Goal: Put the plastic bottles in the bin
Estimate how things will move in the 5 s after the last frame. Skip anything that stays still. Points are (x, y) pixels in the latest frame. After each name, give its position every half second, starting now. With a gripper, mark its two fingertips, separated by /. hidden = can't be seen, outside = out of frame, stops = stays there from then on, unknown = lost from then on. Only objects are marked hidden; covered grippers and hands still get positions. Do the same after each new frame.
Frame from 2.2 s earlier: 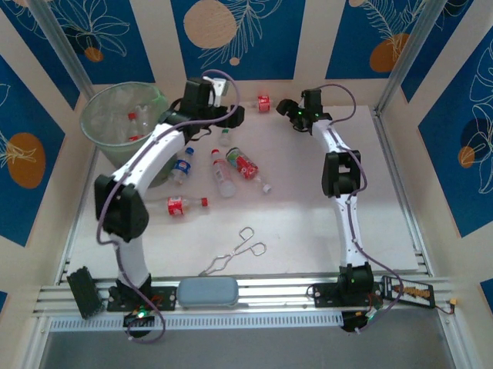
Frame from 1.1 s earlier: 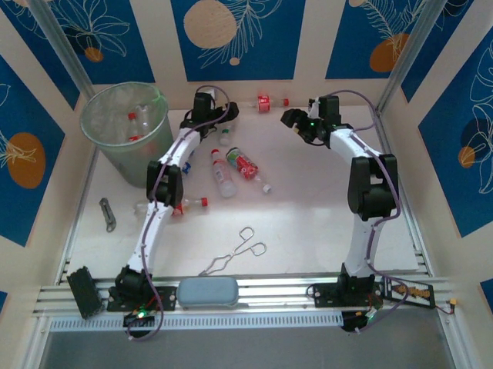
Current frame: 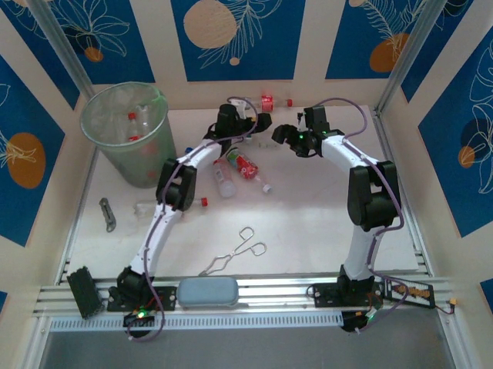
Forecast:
clear cola bottle with red label: (263, 104) (262, 104) (262, 103) (262, 105) (262, 107) (262, 112) (264, 120) (267, 127) stops
robot's left gripper: (256, 119)/(270, 117) (214, 96)/(227, 89) (235, 115)/(247, 108) (241, 108)/(252, 102) (241, 113)/(253, 106) (239, 111)/(251, 105) (239, 114)/(251, 108) (241, 120)/(253, 115) (242, 118)/(257, 115) (229, 120)/(249, 119) (227, 127)/(247, 127)
robot's right gripper: (276, 138)/(291, 146) (274, 96)/(279, 99) (274, 105)/(274, 105) (276, 98)/(278, 100) (276, 104)/(278, 105) (274, 118)/(276, 120) (259, 98)/(264, 101) (276, 130)/(281, 133) (291, 111)/(308, 108) (277, 129)/(291, 124) (268, 137)/(282, 132)

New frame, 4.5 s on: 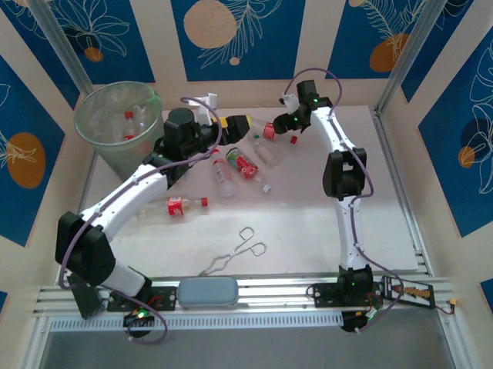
clear cola bottle with red label: (267, 129) (265, 129) (275, 127) (289, 125) (282, 137) (275, 141) (258, 132) (207, 124) hidden (170, 118) (167, 119)
robot's left gripper: (229, 120)/(249, 119) (227, 127)/(247, 127) (229, 126)/(249, 124) (235, 124)/(255, 123) (256, 129)/(273, 124) (276, 127)/(288, 122) (256, 101)/(269, 98) (165, 38)/(180, 35) (208, 119)/(230, 118) (210, 116)/(236, 114) (197, 113)/(221, 106)
robot's right gripper: (277, 129)/(291, 124) (268, 137)/(281, 132) (274, 138)/(287, 135) (296, 140)/(308, 139) (289, 150)/(301, 150) (281, 157)/(293, 156) (275, 136)/(295, 134) (283, 120)/(301, 123) (277, 130)/(296, 132) (273, 131)/(292, 133) (273, 133)/(291, 136)

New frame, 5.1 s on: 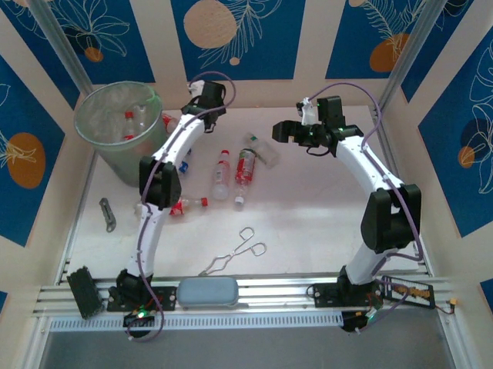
clear cola bottle with red label: (166, 120) (165, 122) (164, 122) (160, 121) (164, 124) (169, 126) (192, 127) (216, 113) (185, 94) (155, 101) (125, 108)
small bottle with blue label: (180, 167) (180, 167) (180, 167) (180, 167) (181, 168) (183, 169) (188, 178) (190, 183) stops
robot's left gripper: (192, 113)/(215, 105) (183, 126)/(202, 113) (178, 140)/(195, 125) (175, 142)/(189, 126) (172, 138)/(180, 128) (180, 141)/(186, 136) (210, 147)/(217, 144) (224, 127)/(231, 126) (183, 115)/(191, 115) (123, 124)/(130, 122) (119, 122)/(134, 117)

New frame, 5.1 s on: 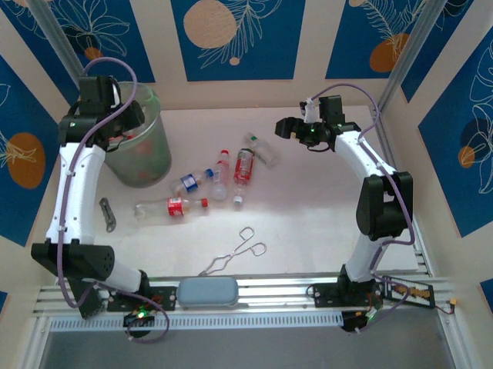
clear cola bottle with red label: (119, 109) (117, 123) (117, 127) stops
clear bottle with green neck label: (263, 151) (263, 151) (263, 151) (263, 150) (270, 152) (270, 157) (263, 161) (245, 152) (166, 89) (124, 91) (130, 122)
robot's left gripper: (118, 119)/(135, 113) (116, 117)/(134, 111) (163, 137)/(186, 135) (199, 163)/(219, 158) (210, 162)/(227, 153) (237, 164)/(255, 153) (258, 165)/(270, 157) (247, 150)/(257, 145) (148, 79)/(163, 74) (106, 82)/(123, 78) (127, 112)/(141, 108)
robot's right gripper: (276, 131)/(293, 136) (278, 132)/(295, 137) (268, 152)/(290, 145) (262, 156)/(279, 147) (264, 162)/(277, 157) (280, 168)/(292, 164) (264, 179)/(274, 174) (261, 175)/(280, 168) (272, 177)/(291, 179) (274, 177)/(292, 182) (276, 179)/(295, 183)

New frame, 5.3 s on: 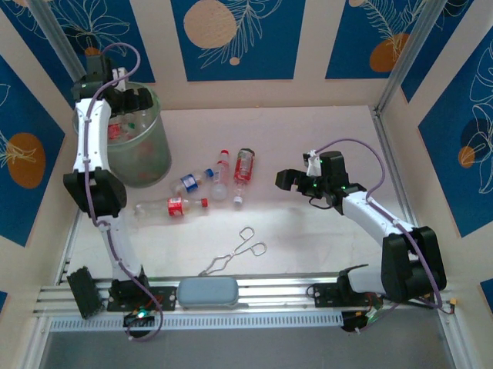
bottle with red and green label and white cap: (243, 175) (243, 175) (243, 175) (244, 174) (245, 172) (230, 160) (187, 131) (145, 103) (119, 88) (126, 97) (137, 114)
robot's left gripper: (120, 110)/(146, 104) (103, 85)/(135, 81) (213, 162)/(236, 165) (236, 180)/(256, 182) (237, 184)/(257, 185) (241, 183)/(254, 183) (239, 167)/(252, 168) (182, 122)/(198, 121) (115, 106)/(131, 102) (123, 116)/(139, 114) (123, 118)/(147, 117)
robot's right gripper: (277, 179)/(297, 184) (290, 169)/(310, 174) (295, 171)/(317, 175) (297, 168)/(318, 171) (298, 166)/(319, 169) (297, 167)/(317, 168) (296, 167)/(316, 169) (292, 169)/(312, 170) (290, 170)/(310, 171) stops

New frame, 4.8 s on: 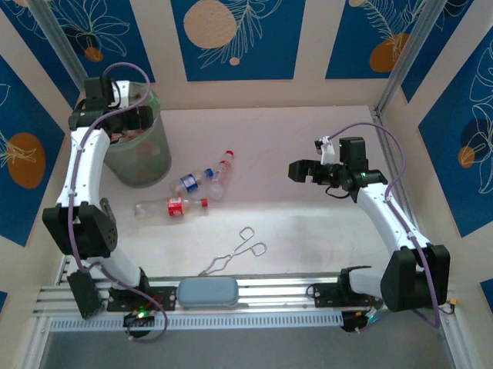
bottle with red and green label and white cap: (136, 112) (139, 118) (139, 120) (141, 119) (143, 118) (144, 118) (144, 118) (144, 118) (144, 118) (144, 118) hidden
small clear bottle with red cap: (220, 176) (220, 176) (220, 176) (220, 176) (220, 176) (220, 176) (220, 176) (220, 176) (222, 176) (223, 172) (184, 100)
robot's left gripper: (123, 119)/(147, 117) (129, 118)/(146, 116) (118, 105)/(146, 101) (117, 105)/(130, 103) (129, 115)/(141, 111) (134, 114)/(158, 115) (208, 153)/(227, 158) (223, 153)/(243, 159) (225, 161)/(237, 164) (229, 152)/(237, 154) (185, 67)/(194, 68)

